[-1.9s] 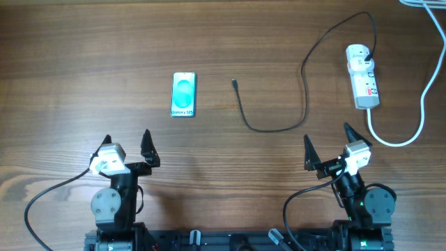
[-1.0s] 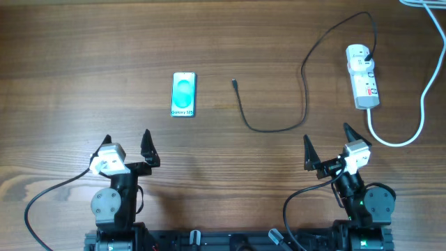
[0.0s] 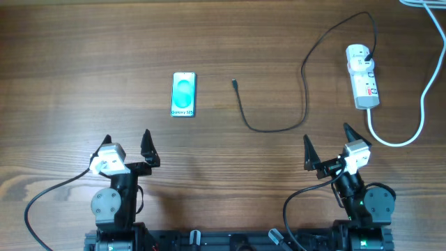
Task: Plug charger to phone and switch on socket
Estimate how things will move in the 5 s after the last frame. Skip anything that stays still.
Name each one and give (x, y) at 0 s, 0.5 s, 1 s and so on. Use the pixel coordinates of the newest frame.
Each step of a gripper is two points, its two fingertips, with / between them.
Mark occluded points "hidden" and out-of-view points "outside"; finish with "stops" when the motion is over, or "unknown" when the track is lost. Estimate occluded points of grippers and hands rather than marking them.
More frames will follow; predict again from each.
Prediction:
robot's left gripper: (111, 136)/(146, 131) (111, 136)/(146, 131) (111, 136)/(146, 131) (111, 136)/(146, 131) (111, 134)/(147, 130) (78, 117)/(122, 116) (101, 61)/(137, 42) (137, 61)/(155, 50) (159, 87)/(191, 84) (169, 96)/(199, 96) (171, 103)/(193, 98)

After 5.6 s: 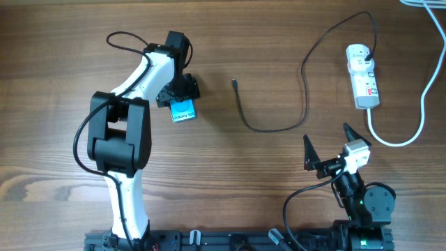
blue-screen Galaxy smartphone: (181, 100) (181, 100) (181, 100) (181, 100) (180, 99) (183, 83) (186, 59) (179, 50) (173, 43) stops
robot's left gripper: (170, 104)/(194, 99) (171, 102)/(194, 97) (171, 103)/(193, 97) (171, 104)/(193, 98) (172, 103)/(191, 97) (174, 91)/(191, 83) (171, 61)/(180, 46) (173, 57)/(176, 40) stops
robot's right gripper: (306, 136)/(342, 124) (306, 136)/(342, 124) (306, 136)/(342, 124) (306, 136)/(342, 124) (306, 136)/(342, 124) (306, 136)/(342, 124) (306, 136)/(342, 124) (303, 132)/(337, 116) (243, 79)/(263, 69) (170, 75)/(199, 62) (175, 62)/(185, 58)

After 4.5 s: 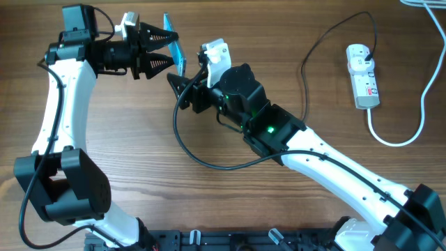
blue-screen Galaxy smartphone: (174, 45) (174, 45) (172, 47) (169, 48) (171, 45) (176, 38) (189, 26) (186, 27) (189, 28) (189, 26) (189, 30)
robot's left gripper: (175, 57)/(176, 39) (175, 57)/(176, 39) (173, 58)/(174, 37) (173, 57)/(175, 29) (173, 54)/(174, 27) (173, 53)/(174, 26) (175, 44)/(173, 24) (179, 38)/(178, 25) (183, 32)/(184, 23) (190, 31)/(191, 26) (189, 35)/(192, 21)
robot's right gripper: (170, 75)/(199, 62) (175, 62)/(185, 58) (183, 57)/(184, 57) (180, 58)/(181, 57) (181, 56)/(182, 55) (186, 48)/(187, 48) (201, 35)/(202, 35) (201, 35)/(202, 35) (204, 39)/(204, 40) (205, 38)/(206, 39) (203, 42)/(203, 42)

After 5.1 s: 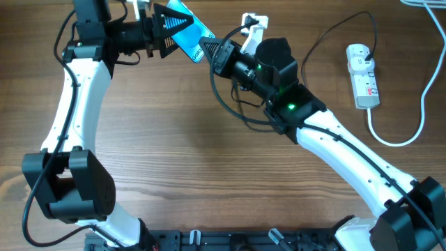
blue-screen Galaxy smartphone: (189, 31) (186, 26) (186, 25) (185, 24) (191, 61) (199, 94) (224, 112) (225, 112) (221, 108) (181, 79) (186, 94)
robot's left gripper: (189, 36)/(192, 21) (190, 34)/(191, 27) (190, 24)/(190, 23) (190, 23)/(190, 22) (191, 57)/(191, 56) (193, 94)/(193, 93) (225, 111)/(225, 110) (225, 111)/(225, 110) (221, 107)/(221, 106) (182, 76)/(182, 75) (179, 93)/(180, 92)
robot's right gripper: (203, 41)/(203, 42) (202, 43)/(202, 44) (202, 44)/(202, 45) (197, 41)/(214, 63) (249, 51)/(276, 62) (334, 72)/(366, 94) (367, 76)/(398, 102) (367, 76)/(398, 102) (367, 76)/(398, 102) (367, 76)/(398, 102) (351, 77)/(379, 102)

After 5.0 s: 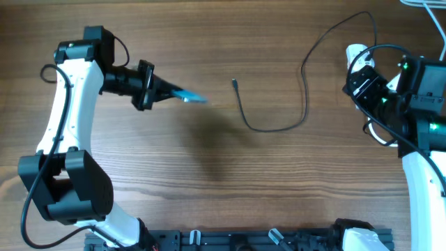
blue-screen Galaxy smartphone: (187, 96) (188, 89) (177, 89) (172, 89) (169, 85) (165, 77) (156, 62) stops
black charging cable: (303, 73) (303, 73) (303, 73) (304, 73) (306, 77) (309, 82) stops
robot's left gripper: (182, 91)/(182, 91) (193, 83)/(193, 82) (171, 84)/(172, 83) (167, 85)/(167, 84) (167, 85)/(167, 84) (166, 80)/(166, 79) (154, 58)/(154, 57) stops
robot's right gripper: (349, 78)/(377, 102) (308, 105)/(328, 111) (264, 103)/(273, 102) (237, 98)/(239, 98) (256, 133)/(256, 133) (243, 124)/(265, 115) (253, 115)/(254, 115) (251, 118)/(254, 117) stops

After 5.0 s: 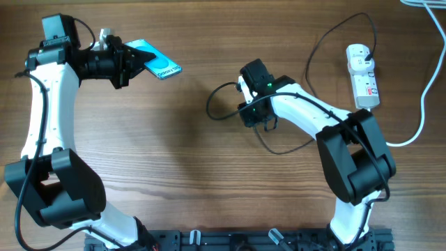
blue-screen Galaxy smartphone: (153, 59) (153, 59) (153, 59) (153, 59) (153, 59) (153, 59) (152, 61) (160, 53) (176, 49) (200, 57) (206, 62)
black charging cable: (310, 84) (310, 84) (311, 84) (311, 84) (311, 84) (311, 84) (311, 84) (307, 89) (303, 92) (301, 91) (301, 89)
robot's left gripper: (154, 59)/(154, 58) (154, 59)/(154, 58) (154, 59)/(154, 58) (154, 59)/(154, 58) (154, 59)/(154, 58) (154, 59)/(154, 58) (153, 62)/(153, 61) (157, 44)/(157, 44) (182, 48)/(182, 48) (203, 56)/(203, 56) (209, 62)/(210, 62)
robot's right gripper: (248, 118)/(252, 117) (249, 118)/(253, 117) (248, 121)/(255, 118) (251, 121)/(255, 119) (251, 120)/(254, 119) (250, 119)/(254, 118) (252, 119)/(252, 119) (246, 113)/(247, 113) (238, 138)/(238, 137) (234, 132)/(234, 132) (232, 122)/(232, 121)

